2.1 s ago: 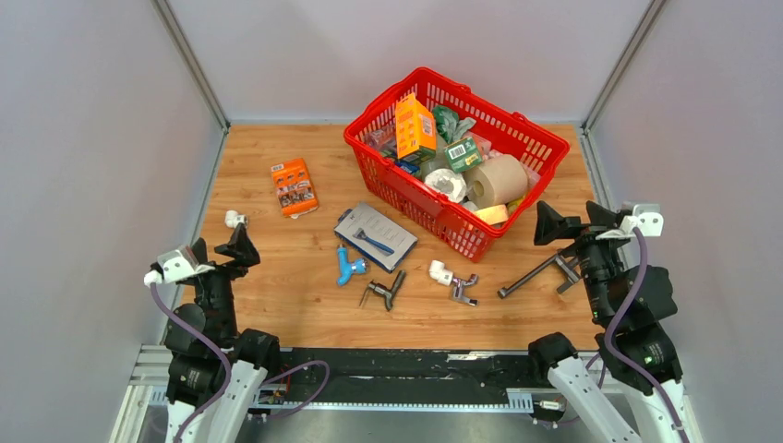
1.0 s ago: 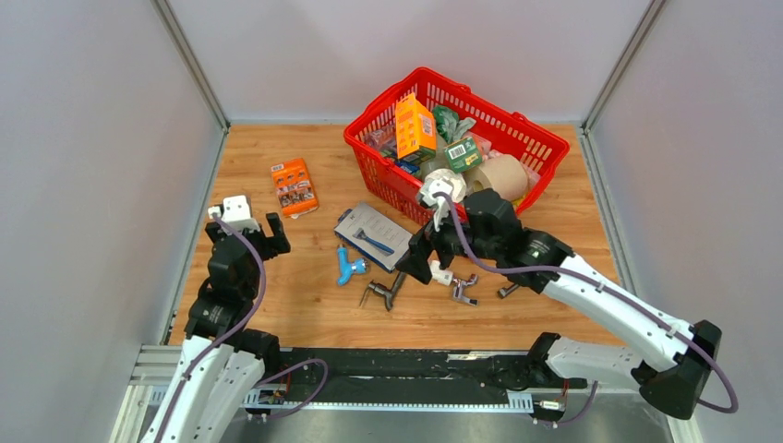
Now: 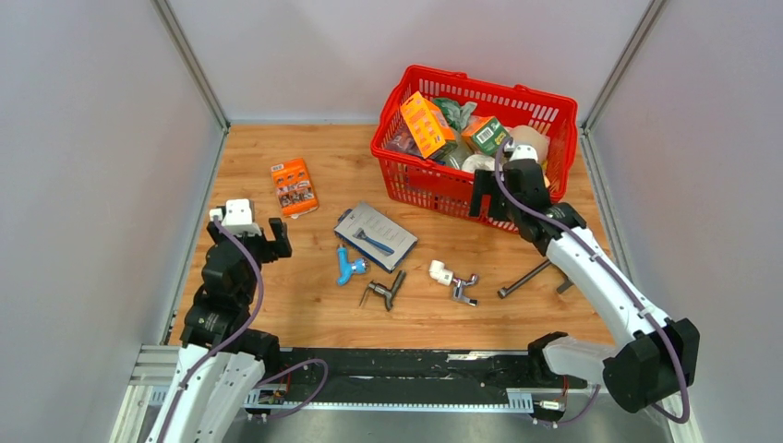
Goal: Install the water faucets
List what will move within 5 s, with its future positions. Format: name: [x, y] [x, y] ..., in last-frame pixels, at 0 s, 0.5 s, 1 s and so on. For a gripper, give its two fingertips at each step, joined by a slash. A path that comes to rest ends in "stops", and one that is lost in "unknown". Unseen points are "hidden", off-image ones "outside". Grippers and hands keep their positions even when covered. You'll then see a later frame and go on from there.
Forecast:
blue plastic faucet: [350, 266] [350, 266] [350, 266] [350, 268] [355, 266] [371, 250] [387, 239] [396, 232] [402, 230] [404, 235] [400, 241]
robot's left gripper: [246, 226]/[283, 223] [268, 227]/[302, 223] [322, 254]/[344, 249] [339, 249]/[348, 247] [343, 244]/[343, 244] [355, 232]/[355, 232] [373, 225]/[373, 225] [364, 232]/[368, 220] [311, 214]/[343, 207] [235, 229]/[265, 211] [215, 212]/[235, 197]
robot's right gripper: [472, 203]/[509, 204] [456, 210]/[488, 200] [429, 240]/[454, 224] [428, 244]/[453, 227] [411, 258]/[433, 238] [388, 269]/[409, 249] [380, 260]/[397, 245] [388, 251]/[392, 248] [396, 243]/[400, 239] [402, 255]/[406, 250] [402, 260]/[405, 254]

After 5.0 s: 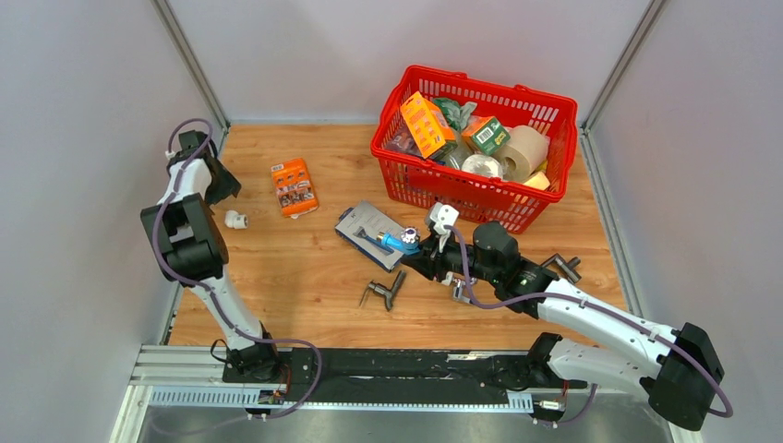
blue plastic faucet: [400, 241] [400, 244] [399, 245] [390, 246] [366, 242] [353, 237] [346, 235] [343, 236] stops
white pipe elbow fitting: [236, 220] [245, 224] [265, 238] [296, 240] [313, 231] [313, 225] stops
robot's left gripper: [214, 213]/[234, 197] [232, 223]/[243, 216] [257, 246]/[267, 238] [291, 234]/[301, 228] [303, 221]/[315, 217] [306, 220]/[318, 215] [305, 215]/[318, 211] [304, 213]/[317, 210] [303, 212]/[316, 210] [305, 215]/[318, 212] [308, 207]/[319, 206]
robot's right gripper: [402, 260]/[405, 254] [402, 262]/[405, 256] [403, 263]/[406, 257] [395, 262]/[397, 256] [377, 250]/[376, 242] [361, 231]/[360, 225] [356, 225]/[355, 219] [353, 226]/[352, 221] [352, 226]/[350, 221] [352, 234]/[352, 228] [351, 236]/[351, 229]

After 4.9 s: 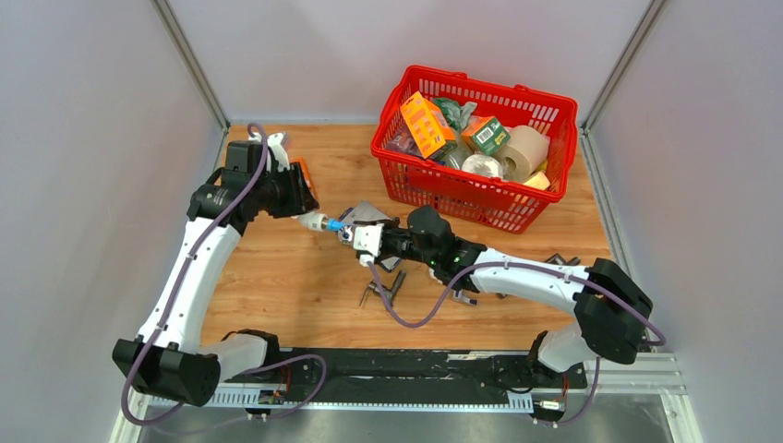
blue plastic faucet: [341, 230] [333, 233] [353, 232] [374, 238] [380, 242] [380, 240] [382, 238] [386, 237] stops
white pipe elbow fitting: [313, 219] [323, 246] [311, 281] [296, 304] [291, 312] [286, 321] [287, 320] [298, 308] [322, 276] [322, 272] [323, 267]
robot's left gripper: [307, 208]/[319, 206] [326, 198]/[326, 198] [308, 219]/[317, 215] [293, 276]/[320, 260] [289, 296]/[309, 276] [279, 295]/[303, 272] [269, 313]/[294, 286] [290, 309]/[297, 301] [324, 268]/[341, 267] [310, 279]/[342, 275] [282, 287]/[313, 276]
robot's right gripper: [351, 235]/[352, 228] [341, 247]/[342, 240] [362, 248]/[365, 243] [381, 254]/[384, 248] [384, 257]/[388, 251] [385, 256]/[388, 250] [386, 253]/[389, 247] [389, 250]/[392, 245] stops

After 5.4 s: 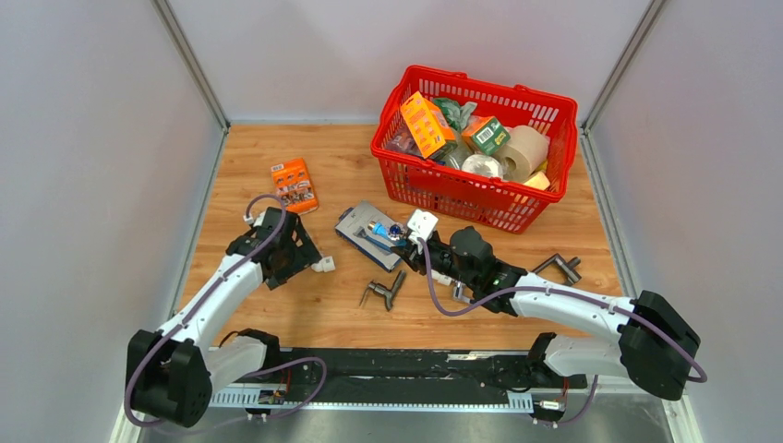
blue plastic faucet: [388, 234] [388, 234] [388, 234] [385, 237] [367, 233] [354, 246] [350, 241] [347, 241] [346, 239] stops
white pipe elbow fitting: [323, 263] [323, 263] [327, 270] [325, 264] [323, 223] [318, 229] [316, 230] [317, 228] stops
robot's left gripper: [286, 279]/[314, 261] [300, 272]/[321, 255] [314, 273]/[326, 265] [314, 265]/[324, 259] [315, 213]/[326, 211] [311, 216]/[322, 217] [311, 218]/[323, 218] [310, 217]/[321, 216] [310, 215]/[321, 214] [309, 210]/[320, 210] [308, 209]/[319, 208]
robot's right gripper: [391, 248]/[395, 242] [391, 248]/[395, 242] [391, 248]/[395, 242] [390, 249]/[393, 243] [375, 232]/[376, 225] [365, 236]/[363, 230] [361, 228]/[359, 223] stops

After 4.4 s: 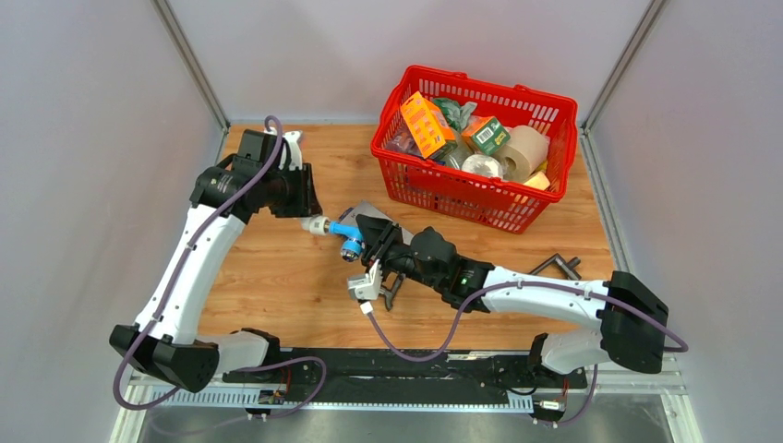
blue plastic faucet: [346, 237] [345, 235] [347, 232] [347, 230] [344, 231] [339, 230] [331, 232] [332, 233] [349, 229] stops
white pipe elbow fitting: [314, 224] [315, 223] [316, 218] [315, 214] [313, 216] [308, 220] [301, 224] [305, 226] [323, 215] stops
robot's left gripper: [309, 212]/[321, 212] [307, 208]/[319, 208] [310, 205]/[321, 204] [312, 201]/[324, 202] [311, 203]/[323, 204] [307, 201]/[318, 201] [309, 184]/[318, 183] [324, 188]/[329, 188] [289, 213]/[316, 195] [306, 226]/[317, 201] [321, 220]/[326, 195]
robot's right gripper: [358, 226]/[356, 221] [356, 227]/[355, 221] [358, 222]/[357, 217] [357, 217]/[356, 214] [356, 222]/[355, 217] [350, 229]/[350, 222] [341, 233]/[344, 225] [337, 244]/[340, 237] [358, 243]/[361, 236] stops

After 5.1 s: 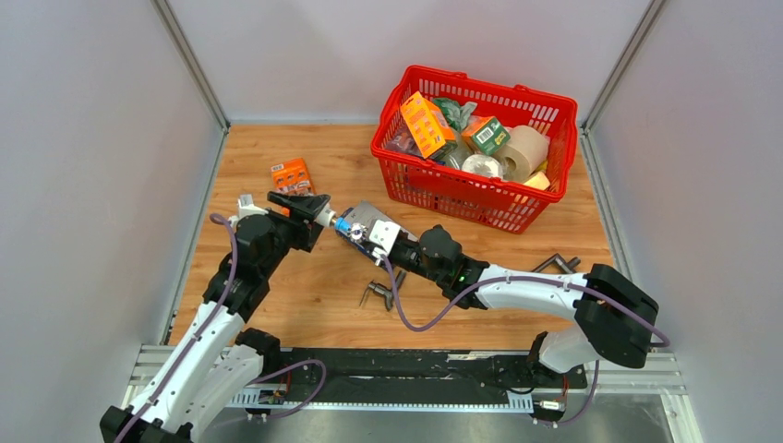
white pipe elbow fitting: [323, 214] [322, 212] [316, 205] [306, 206] [305, 210] [296, 208] [308, 209] [318, 208] [316, 208] [312, 203] [306, 195]
robot's left gripper: [322, 219]/[326, 196] [326, 210]/[326, 201] [318, 198]/[316, 193] [311, 195]/[310, 196] [309, 200]/[308, 204] [293, 201]/[293, 199] [309, 207]/[311, 197] [322, 207]/[323, 198] [318, 199]/[317, 195] [320, 197]/[323, 200] [302, 186]/[309, 181]
robot's right gripper: [356, 240]/[359, 233] [355, 242]/[358, 235] [347, 239]/[350, 233] [344, 238]/[344, 235] [344, 242]/[342, 242] [357, 236]/[355, 219] [366, 251]/[383, 212] [351, 250]/[360, 223] [351, 232]/[353, 225] [357, 232]/[356, 232] [372, 231]/[382, 206]

